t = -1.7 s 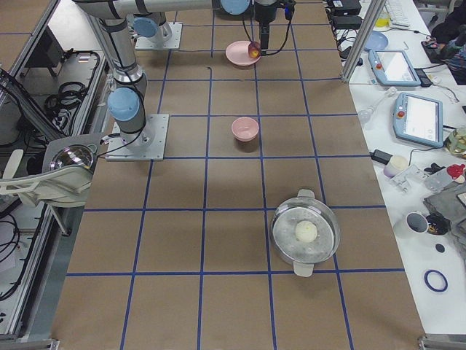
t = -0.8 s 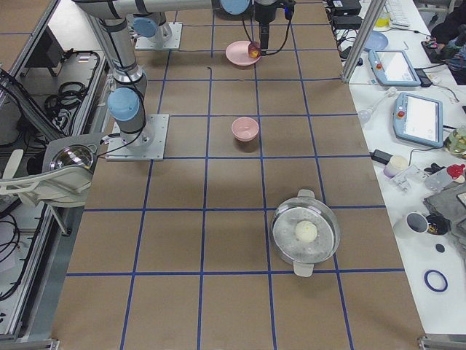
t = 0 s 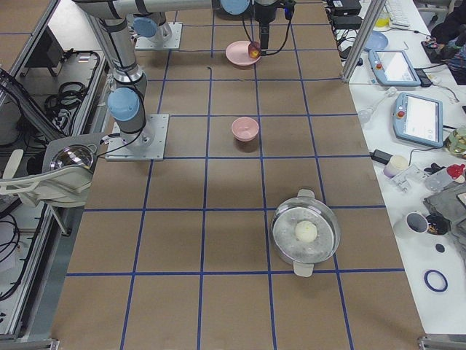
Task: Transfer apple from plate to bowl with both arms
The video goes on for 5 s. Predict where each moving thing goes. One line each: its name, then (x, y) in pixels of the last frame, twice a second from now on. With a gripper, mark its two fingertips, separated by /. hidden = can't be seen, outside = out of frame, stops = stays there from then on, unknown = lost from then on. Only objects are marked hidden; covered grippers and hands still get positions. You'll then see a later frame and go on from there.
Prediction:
small pink bowl: (245, 129) (245, 129) (245, 129) (245, 129) (245, 129) (245, 129) (245, 129) (245, 129) (246, 129) (249, 128) (249, 110)
robot's left gripper: outside outside outside outside/(250, 1) (255, 6)/(256, 16) (256, 22)/(257, 32) (257, 31)/(258, 41) (258, 39)/(259, 48) (256, 45)/(257, 52) (258, 39)/(259, 46) (258, 33)/(259, 39)
robot's right gripper: (263, 41)/(263, 55) (263, 41)/(263, 55) (263, 41)/(263, 55) (263, 41)/(263, 55) (265, 46)/(265, 61) (262, 84)/(263, 100) (255, 117)/(255, 133) (249, 130)/(249, 142) (247, 136)/(247, 141) (251, 136)/(251, 137) (255, 109)/(255, 110)

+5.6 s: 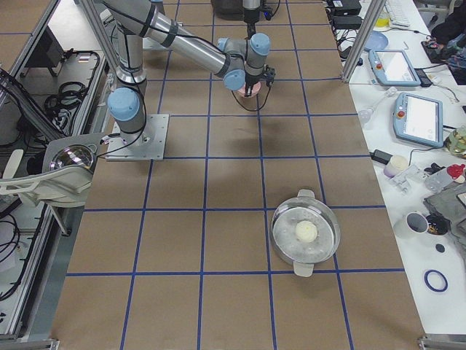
red-yellow apple: hidden hidden hidden hidden (250, 76) (248, 83) (245, 90) stops
robot's left gripper: (251, 42)/(253, 48) (251, 45)/(252, 50) (251, 51)/(253, 56) (252, 66)/(255, 70) (251, 74)/(255, 79) (250, 78)/(253, 83) (250, 75)/(254, 81) (255, 53)/(255, 61) (253, 16)/(252, 24) outside outside
robot's right gripper: (247, 94)/(247, 95) (247, 95)/(247, 97) (257, 77)/(255, 91) (262, 50)/(260, 64) (260, 45)/(258, 59) stops

